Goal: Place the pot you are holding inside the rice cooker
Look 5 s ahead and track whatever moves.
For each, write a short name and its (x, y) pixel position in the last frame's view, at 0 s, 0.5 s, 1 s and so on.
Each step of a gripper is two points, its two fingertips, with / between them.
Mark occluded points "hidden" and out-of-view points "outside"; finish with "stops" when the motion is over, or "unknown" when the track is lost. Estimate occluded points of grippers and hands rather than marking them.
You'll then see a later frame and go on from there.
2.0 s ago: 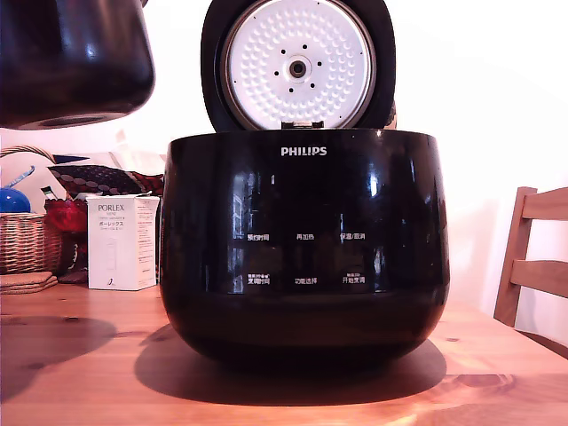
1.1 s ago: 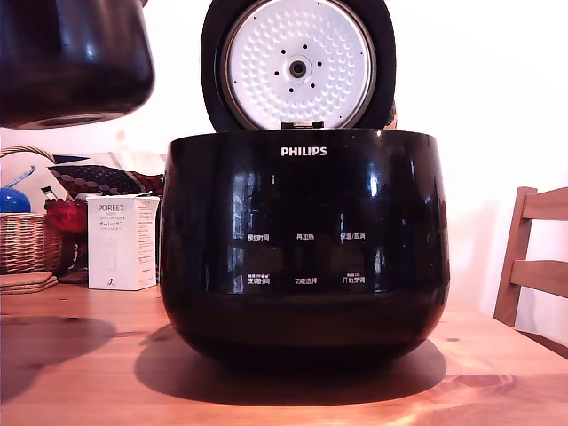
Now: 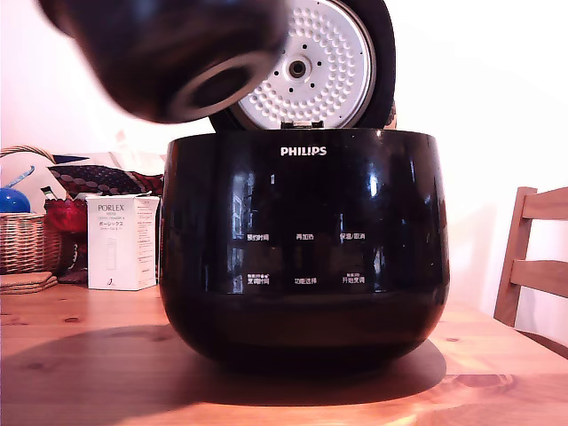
black inner pot: (170, 37) (213, 20) (252, 42) (269, 56) (281, 68) (292, 98) (300, 118) (298, 123) stops
black robot gripper: (140, 49)/(147, 46) (195, 35)/(201, 32) (242, 62)/(247, 58) (263, 80)/(268, 76) (277, 97)/(282, 92) (265, 132)/(271, 129) (246, 145)/(252, 142) (241, 148)/(247, 145) stops

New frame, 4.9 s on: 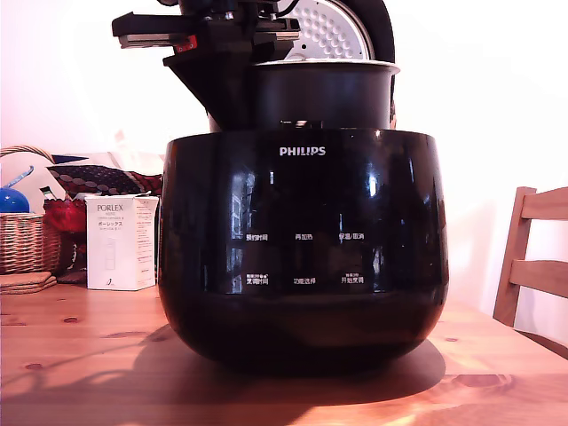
black inner pot: (300, 125) (301, 126) (302, 127) (302, 127) (303, 127) (304, 125) (304, 122) (302, 114) (300, 108) (298, 110) (299, 166)
black robot gripper: (241, 148)/(248, 146) (241, 148)/(248, 146) (241, 147)/(248, 145) (241, 147)/(247, 145) (241, 145)/(247, 142) (243, 141)/(249, 138) (246, 137)/(252, 134) (249, 131)/(255, 128) (249, 127)/(255, 124) (248, 127)/(254, 124) (251, 122)/(261, 118)

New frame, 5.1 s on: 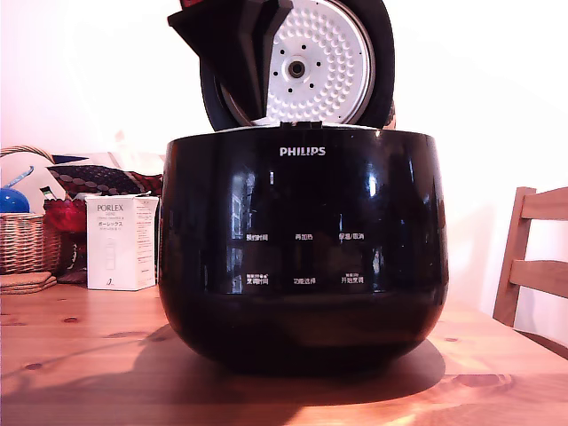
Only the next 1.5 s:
black robot gripper: (253, 120)/(264, 116) (255, 102)/(264, 99) (256, 85)/(265, 82) (257, 75)/(265, 72)

